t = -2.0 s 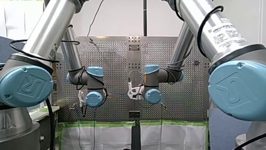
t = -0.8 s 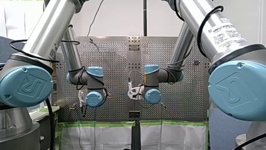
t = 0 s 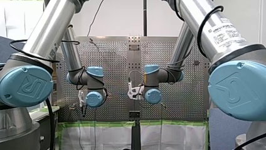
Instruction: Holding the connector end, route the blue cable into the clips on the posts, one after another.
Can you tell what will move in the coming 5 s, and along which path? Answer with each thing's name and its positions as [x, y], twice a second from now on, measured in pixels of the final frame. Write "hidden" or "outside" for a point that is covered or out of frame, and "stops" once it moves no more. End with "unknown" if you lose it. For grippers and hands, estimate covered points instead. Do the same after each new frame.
robot's right gripper: [142, 89] [142, 89] [142, 89] [142, 89] [142, 89] [142, 89] [142, 89] [142, 89] [142, 89] [144, 103] [146, 108]

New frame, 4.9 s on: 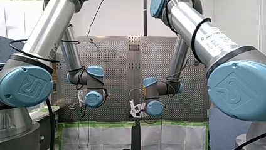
blue cable: [92, 116] [92, 112] [91, 105] [87, 99] [86, 96] [84, 92] [84, 89] [81, 86] [79, 84] [83, 84] [86, 85]
robot's left gripper: [104, 92] [105, 86] [103, 77] [96, 67] [94, 63] [93, 62] [91, 57] [86, 51] [81, 51] [85, 51] [89, 48]
robot's right gripper: [145, 108] [143, 96] [139, 78] [134, 67] [129, 62] [125, 49] [122, 45] [120, 40] [117, 36] [115, 34] [113, 34]

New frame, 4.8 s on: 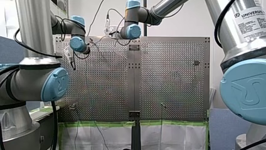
blue cable: [87, 86] [85, 85] [83, 83] [81, 82] [79, 81] [79, 81] [80, 82] [82, 83] stops
robot's left gripper: [88, 49] [88, 48] [85, 46] [81, 39] [78, 39] [81, 39] [82, 41] [84, 42] stops
robot's right gripper: [113, 34] [112, 34] [112, 36] [111, 33] [110, 34] [111, 36] [111, 38] [113, 39] [110, 43] stops

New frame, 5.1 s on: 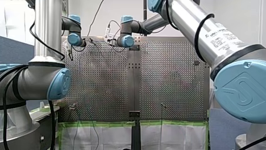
blue cable: [82, 83] [83, 84] [82, 84] [82, 84] [82, 85] [83, 84] [86, 84] [90, 84] stops
robot's left gripper: [85, 42] [84, 43] [84, 44] [82, 45] [82, 48] [81, 49] [81, 40] [87, 39] stops
robot's right gripper: [111, 42] [114, 43] [116, 45] [117, 45] [118, 45] stops

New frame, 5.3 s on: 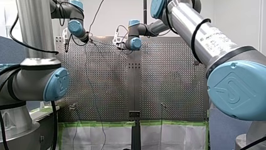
robot's left gripper: [87, 38] [87, 37] [91, 36] [98, 34] [99, 39] [101, 37] [102, 42] [102, 40] [102, 44] stops

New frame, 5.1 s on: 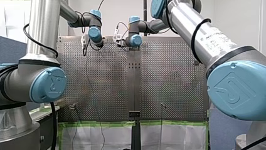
blue cable: [91, 84] [90, 84] [90, 85] [89, 85] [88, 85] [84, 86] [82, 86] [81, 86] [81, 85] [82, 84] [84, 83]
robot's left gripper: [102, 44] [102, 43] [101, 44] [104, 47] [107, 54] [110, 57] [113, 65] [117, 77] [121, 85] [125, 92] [130, 98]
robot's right gripper: [119, 43] [119, 43] [120, 44] [121, 48] [125, 57] [130, 67] [134, 76] [138, 83] [140, 90] [147, 95] [156, 100]

